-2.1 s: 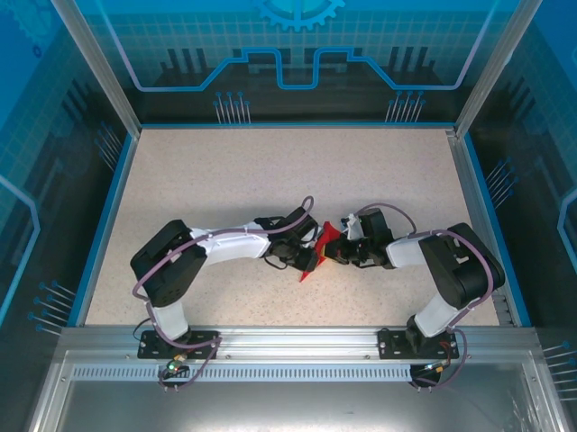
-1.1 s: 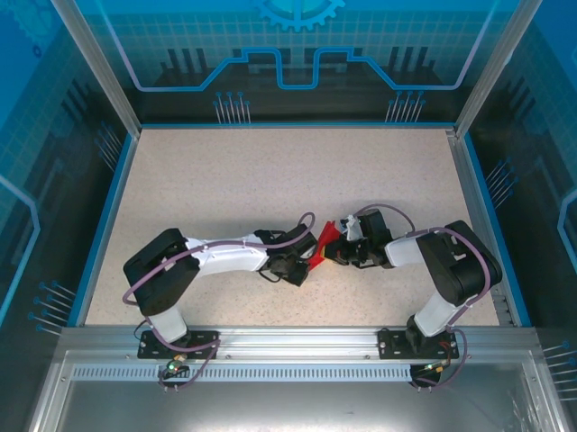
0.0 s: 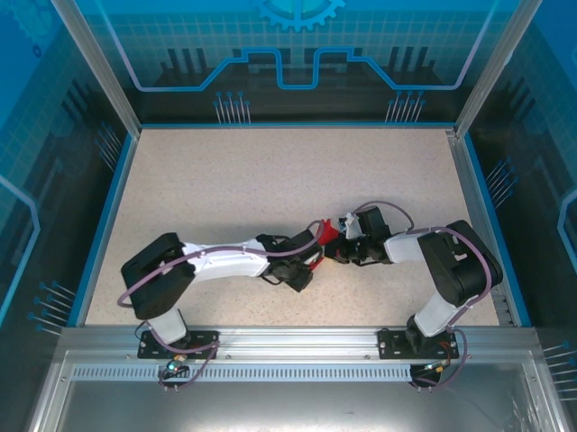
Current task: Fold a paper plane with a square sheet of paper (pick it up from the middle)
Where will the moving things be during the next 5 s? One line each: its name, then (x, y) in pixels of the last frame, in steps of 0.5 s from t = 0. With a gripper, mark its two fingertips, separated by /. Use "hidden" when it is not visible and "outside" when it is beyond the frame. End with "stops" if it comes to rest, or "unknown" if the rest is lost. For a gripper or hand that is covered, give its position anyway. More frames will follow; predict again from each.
robot's left gripper: (298, 275)/(303, 280) (300, 261)/(305, 263) (302, 270)/(306, 271) stops
robot's right gripper: (322, 254)/(322, 254) (322, 253)/(322, 253) (322, 253)/(322, 253) (321, 253)/(321, 253) (321, 252)/(321, 252) (321, 252)/(321, 252) (322, 251)/(323, 252) (328, 247)/(332, 249) (329, 242)/(333, 244) (320, 243)/(322, 245) (315, 245)/(317, 246)

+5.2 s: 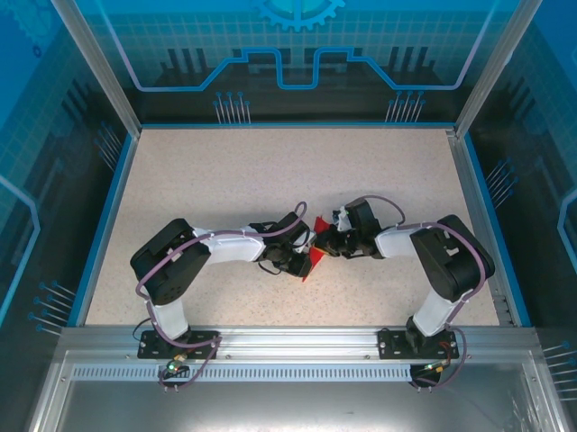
robot's right gripper: (313, 245)/(315, 246) (314, 253)/(315, 253) (308, 254)/(309, 255) (311, 250)/(312, 251) (312, 246)/(312, 246) (314, 235)/(314, 235) (319, 223)/(319, 223) (321, 214)/(321, 214) (329, 217)/(329, 217) (312, 245)/(312, 245) (315, 237)/(315, 237)

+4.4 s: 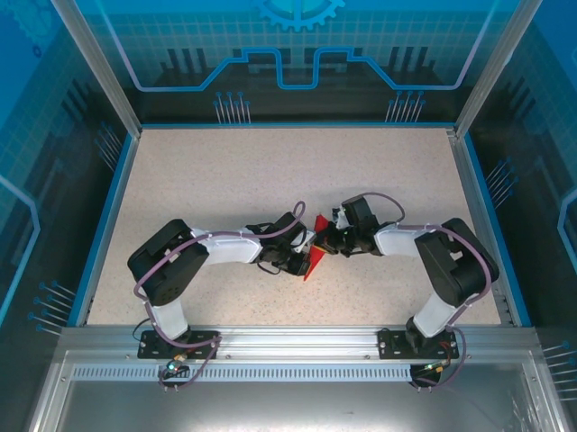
robot's left gripper: (305, 271)/(305, 271) (305, 271)/(305, 272) (305, 272)/(305, 272) (304, 270)/(304, 270) (311, 254)/(311, 254) (315, 258)/(315, 258) (311, 263)/(311, 263) stops
robot's right gripper: (314, 244)/(314, 244) (313, 239)/(313, 239) (314, 233)/(314, 233) (314, 233)/(314, 233) (319, 231)/(319, 231) (322, 231)/(322, 231) (324, 230)/(324, 231) (314, 226)/(315, 227) (317, 227)/(318, 228) (322, 224)/(322, 224) (330, 214)/(331, 215)

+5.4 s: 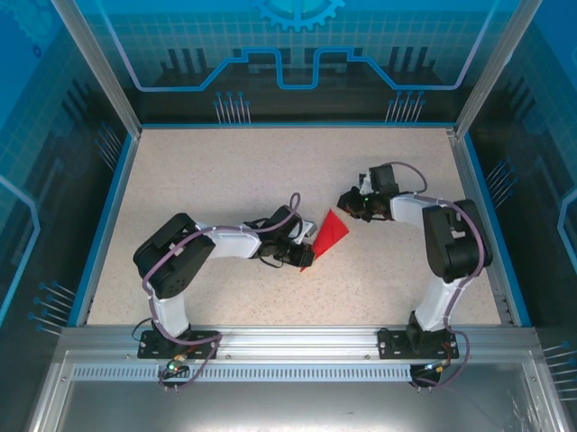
robot's left gripper: (310, 262)/(311, 262) (302, 257)/(310, 260) (310, 244)/(320, 249) (305, 250)/(307, 251) (304, 242)/(304, 242) (309, 238)/(309, 238) (308, 241)/(308, 241) (308, 239)/(308, 239) (306, 238)/(310, 239) (301, 236)/(308, 236) (285, 234)/(295, 234)
robot's right gripper: (338, 206)/(340, 207) (344, 228)/(351, 232) (344, 236)/(353, 242) (344, 238)/(353, 244) (331, 240)/(340, 248) (321, 229)/(329, 239) (315, 233)/(322, 244) (313, 238)/(318, 245) (314, 239)/(316, 242) (319, 238)/(319, 239) (327, 239)/(328, 239)

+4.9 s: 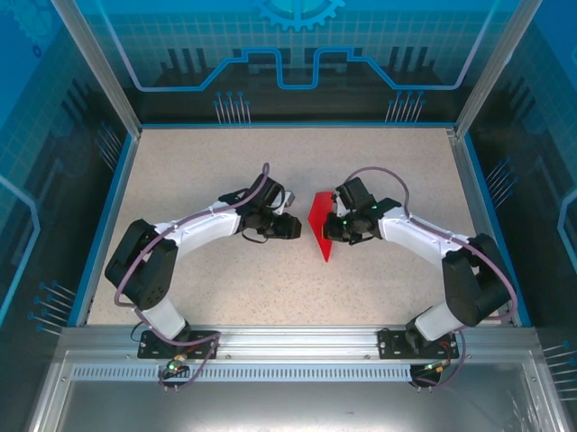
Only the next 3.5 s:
red folded paper: (324, 223) (326, 240) (325, 239) stops
robot's left gripper: (288, 233)/(298, 234) (278, 235)/(289, 235) (277, 236)/(288, 235) (276, 237)/(288, 237) (275, 239)/(287, 239) (265, 217)/(289, 222) (203, 210)/(234, 212) (184, 207)/(214, 205)
robot's right gripper: (326, 235)/(326, 235) (329, 250)/(331, 249) (327, 251)/(332, 249) (325, 251)/(330, 249) (322, 251)/(329, 249) (323, 226)/(337, 220) (362, 215)/(392, 211) (382, 205)/(412, 205)

